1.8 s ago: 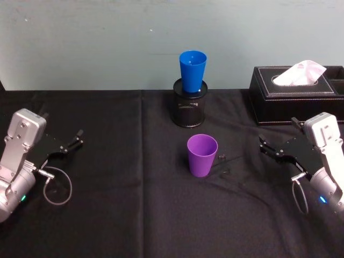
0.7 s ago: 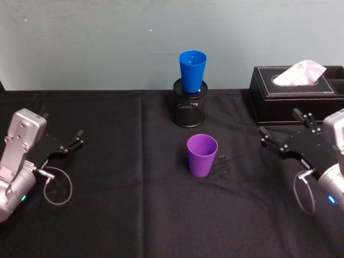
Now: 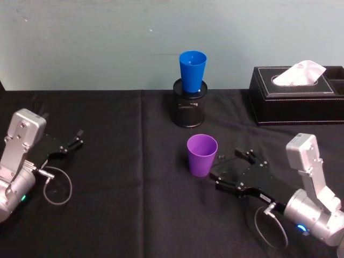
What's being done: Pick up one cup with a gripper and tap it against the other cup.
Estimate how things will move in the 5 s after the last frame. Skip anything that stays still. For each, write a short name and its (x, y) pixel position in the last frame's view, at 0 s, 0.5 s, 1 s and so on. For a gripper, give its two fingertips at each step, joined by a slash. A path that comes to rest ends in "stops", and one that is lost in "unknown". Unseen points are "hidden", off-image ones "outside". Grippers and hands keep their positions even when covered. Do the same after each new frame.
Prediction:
purple plastic cup: (202, 155) (202, 155) (201, 154) (199, 153) (198, 154) (199, 152) (200, 146) (201, 137) (204, 116) (205, 111) (206, 111)
robot's right gripper: (212, 173)/(235, 151) (203, 166)/(226, 146) (195, 158)/(217, 139) (188, 156)/(211, 137) (184, 154)/(206, 136) (185, 152)/(204, 137) (187, 151)/(203, 138) (188, 133)/(205, 119) (190, 111)/(207, 98) (192, 108)/(208, 94) (192, 109)/(209, 94)

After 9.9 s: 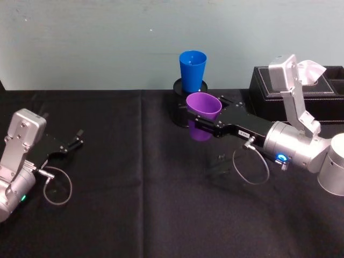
purple plastic cup: (203, 116) (198, 104) (195, 93) (194, 87) (194, 84) (195, 81) (196, 78) stops
robot's right gripper: (190, 113)/(206, 99) (185, 99)/(201, 86) (183, 89)/(199, 78) (183, 82)/(199, 72) (182, 77)/(198, 67) (183, 72)/(199, 63) stops

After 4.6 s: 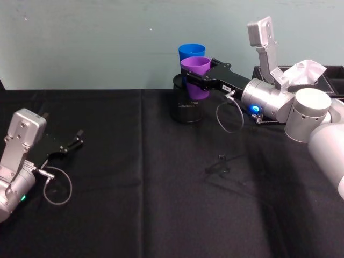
purple plastic cup: (196, 77) (196, 77) (196, 77) (196, 77) (196, 77) (196, 77) (196, 77) (196, 77) (194, 83) (197, 101) (199, 125)
robot's right gripper: (183, 70)/(199, 61) (183, 70)/(199, 61) (183, 70)/(199, 61) (183, 70)/(199, 61) (183, 70)/(199, 61) (183, 70)/(199, 61) (183, 70)/(199, 61) (183, 70)/(199, 61) (179, 74)/(195, 64) (183, 95)/(198, 83) (186, 127)/(199, 112)

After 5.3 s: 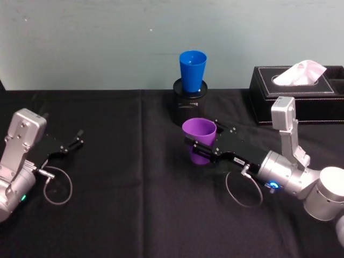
purple plastic cup: (199, 140) (198, 147) (198, 150) (198, 152) (198, 153) (199, 154) (200, 155) (203, 156) stops
robot's right gripper: (187, 138)/(200, 122) (186, 145)/(199, 130) (187, 147)/(200, 133) (186, 149)/(199, 135) (184, 151)/(201, 134) (184, 152)/(203, 134) (185, 148)/(205, 127) (196, 121)/(220, 102) (231, 112)/(261, 105) (239, 124)/(268, 120) (239, 124)/(269, 120)

